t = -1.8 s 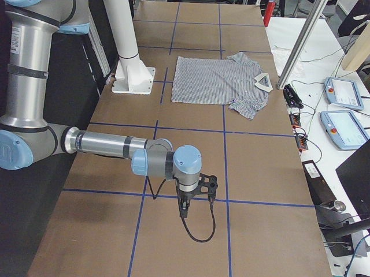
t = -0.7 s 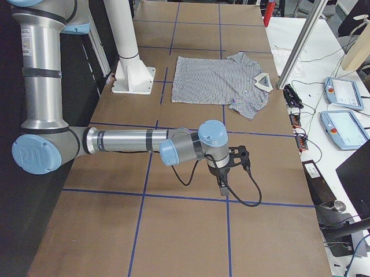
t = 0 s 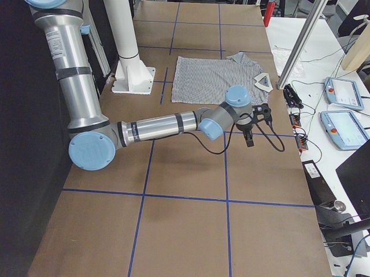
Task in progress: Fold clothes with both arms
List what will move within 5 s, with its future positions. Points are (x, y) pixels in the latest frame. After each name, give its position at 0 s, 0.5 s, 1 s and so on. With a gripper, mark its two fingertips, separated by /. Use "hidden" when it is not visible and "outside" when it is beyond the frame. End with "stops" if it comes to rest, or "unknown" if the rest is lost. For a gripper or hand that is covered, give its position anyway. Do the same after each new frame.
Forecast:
robot's right gripper: (247, 127)/(250, 144) (254, 108)/(254, 120) (254, 107)/(252, 117) (252, 112)/(251, 120) (251, 114)/(250, 121) (250, 116)/(250, 122) (251, 117)/(251, 117) (252, 106)/(252, 106) (248, 91)/(248, 91) (248, 86)/(247, 86) (246, 85)/(246, 85)

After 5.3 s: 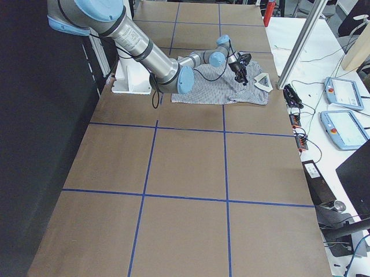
robot's left gripper: outside outside (235, 1)/(230, 6) (240, 22)/(236, 27) (240, 40)/(240, 45) (241, 48)/(241, 52) (242, 51)/(242, 54) (241, 52)/(241, 55) (240, 53)/(241, 56) (241, 54)/(241, 54) (244, 53)/(244, 54)
robot's right gripper: (247, 83)/(245, 86) (249, 75)/(246, 83) (251, 82)/(251, 91) (253, 103)/(257, 115) (250, 124)/(256, 139) (250, 127)/(256, 142) stops

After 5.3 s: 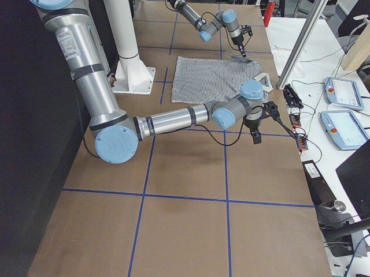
robot's left gripper: (244, 58)/(244, 58) (242, 68)/(242, 68) (240, 64)/(240, 70) (230, 55)/(228, 61) (217, 49)/(214, 54) (198, 48)/(196, 52) (186, 54)/(186, 57) (181, 57)/(181, 59) stops
robot's right gripper: (250, 128)/(256, 143) (249, 129)/(255, 144) (249, 125)/(255, 140) (237, 101)/(239, 116) (205, 87)/(202, 100) (181, 84)/(176, 96) stops

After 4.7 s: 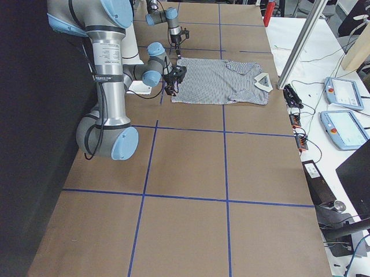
striped polo shirt: (219, 82) (219, 82) (219, 82) (219, 82) (219, 82) (219, 82) (219, 82) (218, 82) (213, 81) (209, 81) (204, 80)
robot's left gripper: (180, 58)/(179, 60) (180, 59)/(180, 60) (179, 60)/(179, 60) (179, 60)/(179, 60) (179, 60)/(179, 60) (179, 60)/(179, 60) (179, 60)/(179, 60) (179, 59)/(179, 59) (176, 52)/(176, 52) (166, 31)/(166, 31) (181, 35)/(181, 35)
robot's right gripper: (180, 84)/(175, 96) (180, 84)/(175, 96) (178, 88)/(173, 97) (177, 90)/(173, 97) (177, 95)/(173, 101) (176, 97)/(173, 103) (176, 99)/(173, 103) (175, 100)/(175, 100) (173, 89)/(173, 89) (161, 73)/(161, 73) (178, 70)/(177, 71)

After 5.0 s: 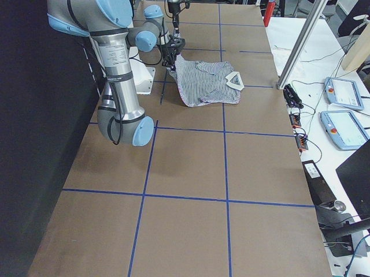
striped polo shirt: (204, 80) (208, 81) (211, 82) (215, 83) stops
robot's left gripper: (179, 35)/(179, 35) (204, 37)/(204, 37) (219, 47)/(219, 47) (225, 57)/(225, 57) (225, 58)/(225, 58) (225, 56)/(224, 59) (221, 49)/(218, 55) (212, 48)/(209, 54) (204, 54)/(201, 59) (197, 60)/(196, 63) (194, 59)/(193, 62)
robot's right gripper: (176, 70)/(176, 71) (206, 73)/(206, 74) (227, 86)/(227, 86) (234, 98)/(234, 99) (234, 102)/(233, 103) (235, 99)/(232, 107) (232, 96)/(230, 107) (230, 97)/(229, 108) stops

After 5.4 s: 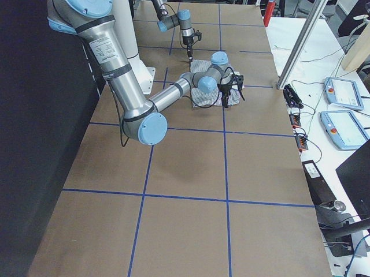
striped polo shirt: (215, 83) (215, 83) (215, 83) (215, 83) (215, 81) (217, 76) (221, 72) (228, 69) (232, 66) stops
robot's left gripper: (191, 61)/(191, 63) (191, 61)/(191, 63) (191, 62)/(190, 64) (191, 63)/(190, 64) (191, 62)/(191, 62) (204, 54)/(204, 54) (231, 50)/(231, 50) (247, 50)/(247, 50) (248, 43)/(246, 48) (247, 39)/(244, 46) (247, 39)/(244, 46)
robot's right gripper: (229, 96)/(227, 107) (228, 96)/(227, 108) (228, 97)/(226, 108) (228, 97)/(226, 108) (228, 97)/(226, 108) (228, 97)/(226, 108) (228, 97)/(226, 108) (229, 97)/(227, 108) (230, 90)/(227, 101) (237, 82)/(232, 90) (234, 79)/(230, 85)

